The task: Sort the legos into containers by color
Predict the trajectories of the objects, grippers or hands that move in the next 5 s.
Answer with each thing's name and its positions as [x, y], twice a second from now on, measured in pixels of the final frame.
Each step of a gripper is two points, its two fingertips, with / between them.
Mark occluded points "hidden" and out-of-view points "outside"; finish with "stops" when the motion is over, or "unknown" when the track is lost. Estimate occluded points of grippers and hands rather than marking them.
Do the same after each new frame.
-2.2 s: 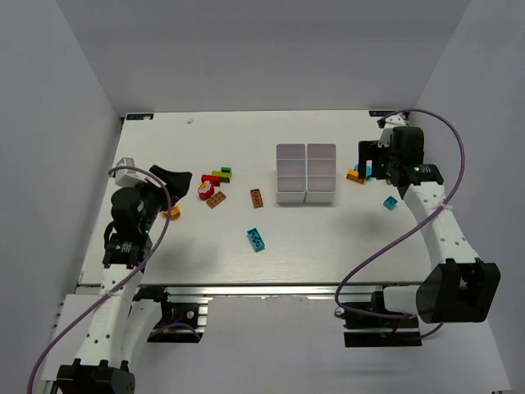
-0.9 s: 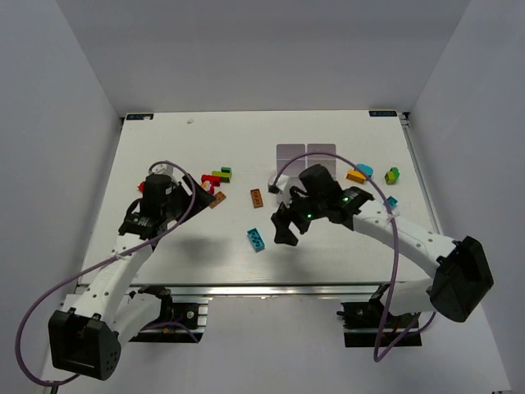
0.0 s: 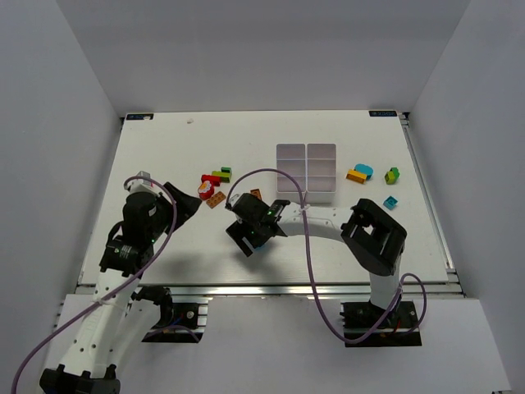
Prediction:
long teal brick: [256, 240] hidden [261, 224] [297, 176] hidden hidden hidden hidden hidden hidden hidden
left gripper: [202, 200]/[198, 206] [203, 199]/[199, 205] [206, 199]/[202, 205] [209, 197]/[205, 202] [211, 196]/[207, 202] [211, 197]/[207, 203] [211, 197]/[207, 203] [212, 197]/[207, 203] [213, 197]/[209, 202] stops
right gripper: [248, 256]/[262, 245] [254, 252]/[262, 245] [256, 230]/[266, 236] [292, 173]/[304, 185] [311, 152]/[326, 164] [312, 150]/[328, 161] [310, 152]/[329, 165] [328, 141]/[346, 158] [364, 147]/[378, 156] [376, 181]/[392, 178] [381, 204]/[399, 198]

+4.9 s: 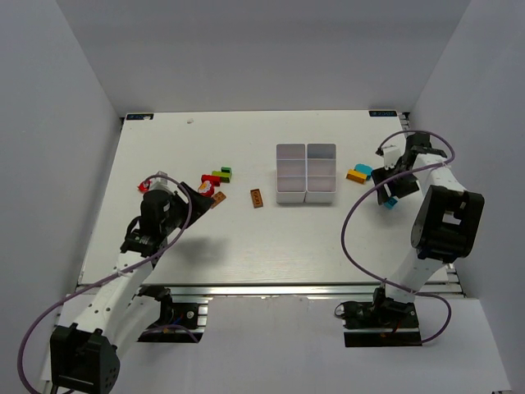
small square teal brick: [390, 203] [390, 203] [388, 204] [387, 200] [384, 187] [380, 175] [330, 159] [303, 147] [294, 145] [299, 151] hidden
right gripper: [381, 204]/[399, 198] [380, 204]/[399, 199] [379, 208]/[396, 210] [381, 204]/[396, 205] [379, 193]/[392, 193] [377, 181]/[388, 180] [330, 166]/[340, 168] [304, 154]/[315, 156] [294, 152]/[305, 154] [301, 155]/[310, 161] [315, 151]/[323, 159]

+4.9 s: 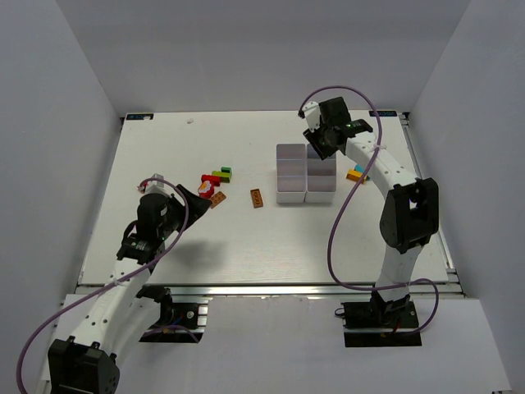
left gripper: [212, 200]/[208, 206] [212, 200]/[208, 206] [212, 200]/[208, 206] [212, 200]/[208, 206] [211, 197]/[207, 203] [214, 191]/[210, 197] [221, 183]/[217, 189] [236, 173]/[232, 179] stops
right gripper: [315, 151]/[323, 159] [313, 152]/[323, 161] [315, 149]/[325, 159] [336, 143]/[344, 151] [366, 145]/[379, 147] [376, 154]/[397, 154] [372, 159]/[391, 158] [360, 162]/[379, 158] [354, 169]/[373, 163] [355, 167]/[373, 162] [355, 178]/[373, 173]

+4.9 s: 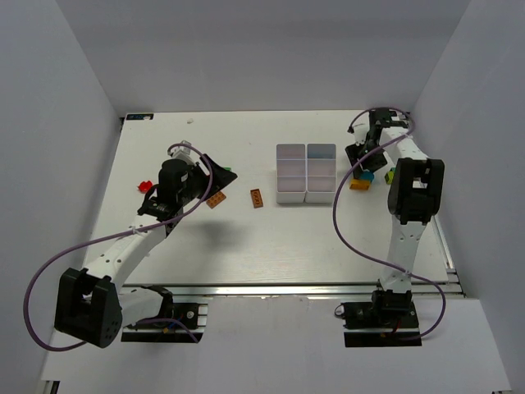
rounded teal brick: [365, 176] [362, 183] [360, 171] [358, 158] [341, 144] [313, 141] [310, 141] [311, 143] [311, 144] [311, 144] [315, 142]
long yellow brick: [359, 185] [357, 193] [355, 180] [352, 167] [336, 153] [309, 151] [307, 151] [306, 152] [305, 154] stops
left gripper: [237, 174]/[233, 180] [236, 178]/[232, 183] [253, 180]/[249, 185] [270, 182]/[266, 186] [292, 175]/[288, 180] [312, 166]/[305, 174] [315, 164]/[303, 175] [314, 160]/[302, 162] [314, 157]/[301, 151] stops
right gripper: [355, 176]/[373, 172] [354, 185]/[371, 179] [351, 172]/[369, 167] [348, 159]/[367, 156] [331, 146]/[352, 146] [306, 144]/[324, 147] [303, 143]/[320, 147] [303, 144]/[319, 148] [303, 145]/[318, 149] [303, 145]/[318, 149] [307, 143]/[323, 146]

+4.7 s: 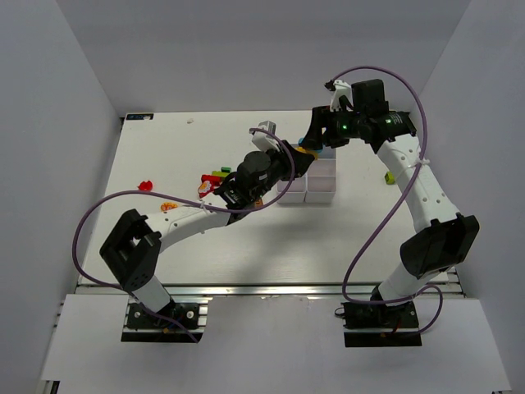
rounded teal brick: [311, 144] [318, 140] [326, 141] [328, 147] [326, 148] [324, 149] [322, 154] stops
long yellow brick: [305, 154] [305, 160] [298, 162] [278, 167] [266, 173] [265, 173] [268, 173] [278, 162] [290, 136] hidden [291, 155]
left gripper: [314, 157]/[301, 151] [314, 163]/[300, 158] [306, 165]/[294, 160] [286, 170]/[274, 167] [275, 175]/[263, 172] [274, 176]/[262, 172] [276, 175]/[264, 172] [286, 165]/[274, 160] [297, 144]/[285, 138] [294, 153]/[284, 149] [293, 154]/[281, 150]
right gripper: [303, 145]/[318, 149] [311, 140]/[328, 143] [318, 141]/[337, 143] [320, 147]/[338, 148] [318, 148]/[335, 149] [316, 149]/[334, 149] [320, 150]/[334, 150] [336, 144]/[343, 150] [353, 148]/[362, 159] [353, 151]/[363, 162] [351, 154]/[362, 164]

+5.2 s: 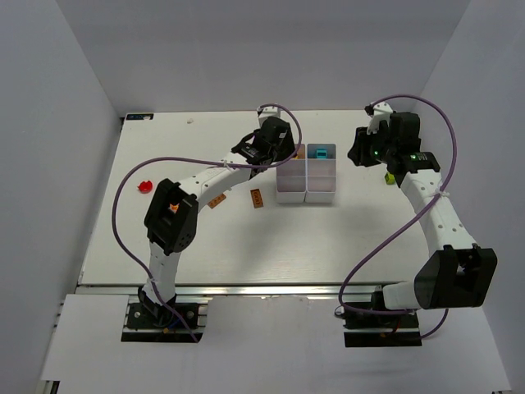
round yellow brick with orange pattern: [171, 211] hidden hidden [171, 211] [171, 211] [171, 211] [171, 211] [169, 211] [188, 201] [238, 170] [277, 149]
left gripper: [294, 154]/[280, 149] [279, 156]/[265, 135] [237, 165]/[214, 167] [195, 176]/[162, 205] [190, 175]/[162, 206] [188, 192]/[162, 219] [182, 198]/[163, 218] [177, 203]/[163, 214] [194, 193]/[181, 205] [240, 165]/[230, 177] [274, 142]/[279, 155]
right gripper: [349, 157]/[361, 166] [351, 157]/[364, 164] [345, 153]/[360, 159] [337, 148]/[352, 152] [310, 139]/[326, 142] [305, 140]/[323, 143] [306, 142]/[323, 144] [306, 141]/[324, 144] [307, 140]/[325, 143] [310, 137]/[326, 142] [318, 133]/[334, 140]

